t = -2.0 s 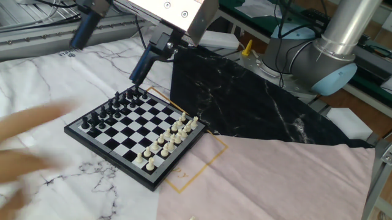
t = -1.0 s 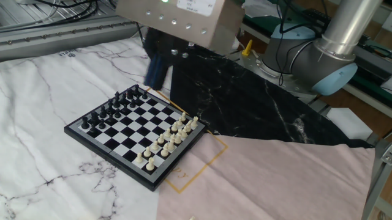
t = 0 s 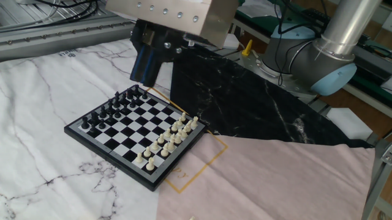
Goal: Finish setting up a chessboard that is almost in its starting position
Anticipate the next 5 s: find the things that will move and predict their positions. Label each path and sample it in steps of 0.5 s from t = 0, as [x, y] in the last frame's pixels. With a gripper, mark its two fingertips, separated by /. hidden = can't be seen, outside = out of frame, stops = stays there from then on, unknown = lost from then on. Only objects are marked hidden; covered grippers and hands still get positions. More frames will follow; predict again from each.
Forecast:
robot gripper: [135, 80]/[148, 86] [139, 80]/[154, 88] [144, 81]/[159, 89] [144, 82]/[160, 90] [141, 91]/[156, 100] [127, 134]/[141, 145] [132, 178]/[145, 191] [149, 188]/[161, 200] [162, 189]/[177, 201] [168, 219]/[183, 219] [173, 218]/[187, 219]

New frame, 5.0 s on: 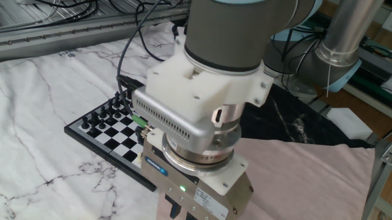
white chess knight: hidden hidden hidden hidden hidden hidden hidden hidden hidden [174, 211] [167, 195]
robot gripper: [173, 218]/[187, 219] [175, 219]/[190, 219] [178, 219]/[192, 219] [181, 219]/[195, 219] [183, 219]/[197, 219] [182, 219]/[196, 219] [181, 219]/[195, 219] [182, 219]/[191, 219] [182, 219]/[188, 219] [174, 212]/[181, 217] [164, 193]/[171, 200]

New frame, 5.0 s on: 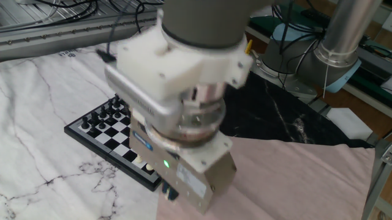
white chess knight: [167, 195] [165, 171] [164, 163] [163, 166] [163, 168] [167, 165] [166, 160] [165, 156] [163, 155] [159, 156] [156, 156]
robot gripper: [164, 193]/[171, 200] [162, 169]/[169, 175] [161, 161]/[168, 167] [159, 165]/[166, 171] [159, 167]/[166, 173] [163, 163]/[170, 168] [162, 159]/[170, 164] [161, 155]/[168, 159] [159, 155]/[166, 159] [154, 155]/[162, 160] [152, 155]/[159, 160]

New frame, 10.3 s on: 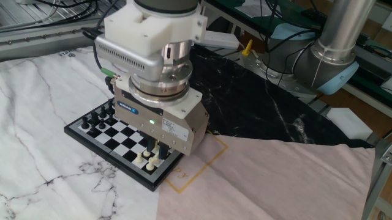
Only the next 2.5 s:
robot gripper: [150, 151]/[162, 159] [143, 149]/[155, 157] [133, 145]/[142, 150] [127, 135]/[133, 138] [127, 137]/[132, 142] [125, 144]/[131, 148]

